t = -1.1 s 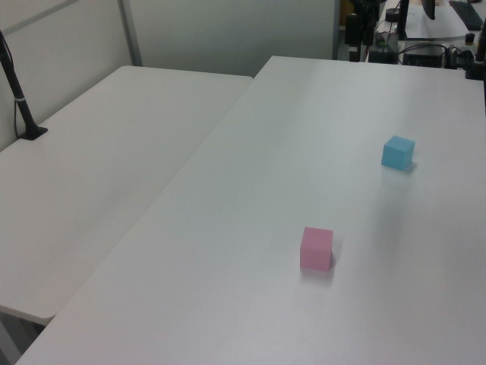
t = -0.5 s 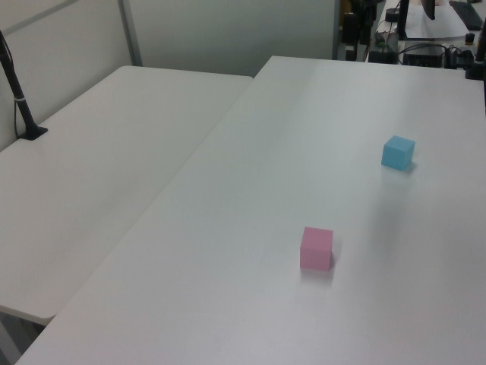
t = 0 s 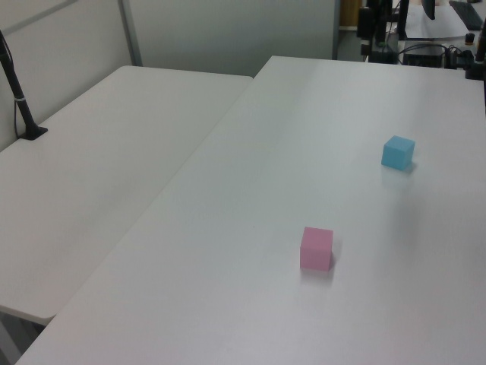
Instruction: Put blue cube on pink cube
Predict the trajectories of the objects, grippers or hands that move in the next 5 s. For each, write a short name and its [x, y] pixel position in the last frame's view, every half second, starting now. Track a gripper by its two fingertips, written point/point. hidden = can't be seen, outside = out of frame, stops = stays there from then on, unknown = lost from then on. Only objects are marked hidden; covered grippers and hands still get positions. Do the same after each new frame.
blue cube: [398, 153] [398, 153] [398, 153] [398, 153] [396, 153] [397, 151] [402, 151] [402, 151] [401, 151] [401, 139] [401, 91]
gripper: [381, 40]/[368, 55] [418, 33]/[404, 48] [416, 82]/[400, 97] [416, 122]/[401, 138] [409, 138]/[395, 154] [411, 136]/[397, 153] [417, 127]/[405, 143] [412, 131]/[399, 147] [407, 142]/[396, 158] [405, 146]/[397, 157] [407, 85]/[399, 96]

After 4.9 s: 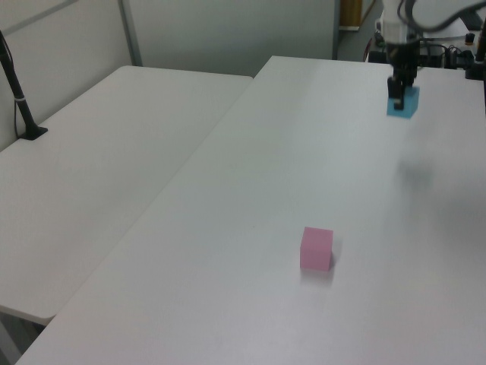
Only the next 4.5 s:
blue cube: [402, 102] [395, 54] [351, 99] [316, 157] [315, 201] [317, 220] [317, 225] stops
gripper: [407, 103]/[400, 113] [401, 52]/[393, 61] [350, 85]/[345, 96] [314, 157]/[313, 172] [318, 204]/[315, 222] [320, 215]/[317, 234] [319, 218]/[316, 237] [320, 202]/[313, 230] [344, 124]/[338, 148] [365, 56]/[358, 73]

